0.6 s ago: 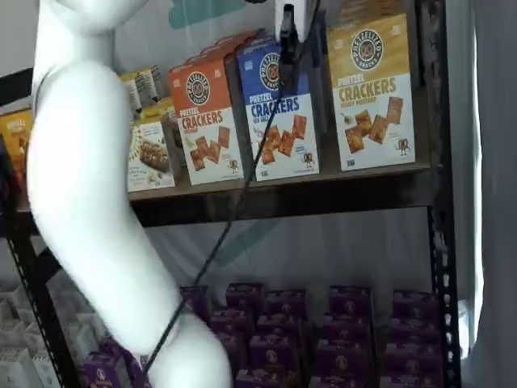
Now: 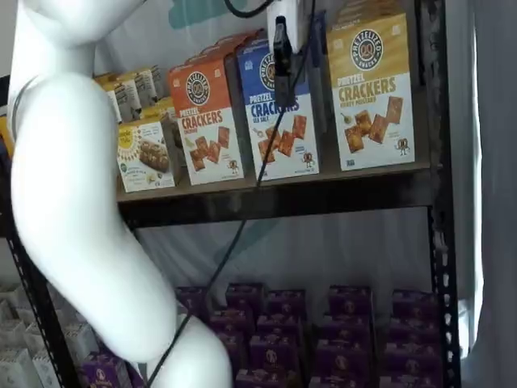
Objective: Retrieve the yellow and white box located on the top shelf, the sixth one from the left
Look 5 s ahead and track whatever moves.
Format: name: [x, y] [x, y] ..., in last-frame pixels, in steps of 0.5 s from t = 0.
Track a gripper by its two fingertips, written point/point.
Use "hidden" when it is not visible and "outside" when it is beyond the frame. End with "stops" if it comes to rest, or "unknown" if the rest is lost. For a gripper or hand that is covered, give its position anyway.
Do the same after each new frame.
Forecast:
robot gripper: [284, 104]/[287, 91] [288, 89]/[291, 79] [292, 75]/[295, 67] [308, 57]/[310, 53] [327, 47]/[328, 46] [341, 50]/[341, 49] [347, 52]/[348, 51] [349, 56]/[350, 53] [351, 50]/[352, 49] [354, 53]/[354, 52] [353, 56]/[354, 54]

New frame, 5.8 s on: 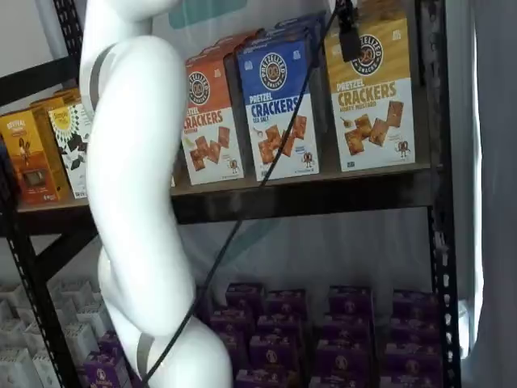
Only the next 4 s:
yellow and white pretzel crackers box: [371, 95] [370, 93] [369, 92] [371, 82] [364, 90] [342, 120] [308, 144] [275, 168] [255, 183]
robot gripper: [351, 59]/[353, 57] [352, 58]/[353, 56] [353, 58]/[354, 56] [353, 48]/[354, 47] [346, 49]/[347, 48] [319, 76]/[322, 74] [286, 101]/[290, 98] [252, 126]/[258, 122] [232, 141]/[238, 137]

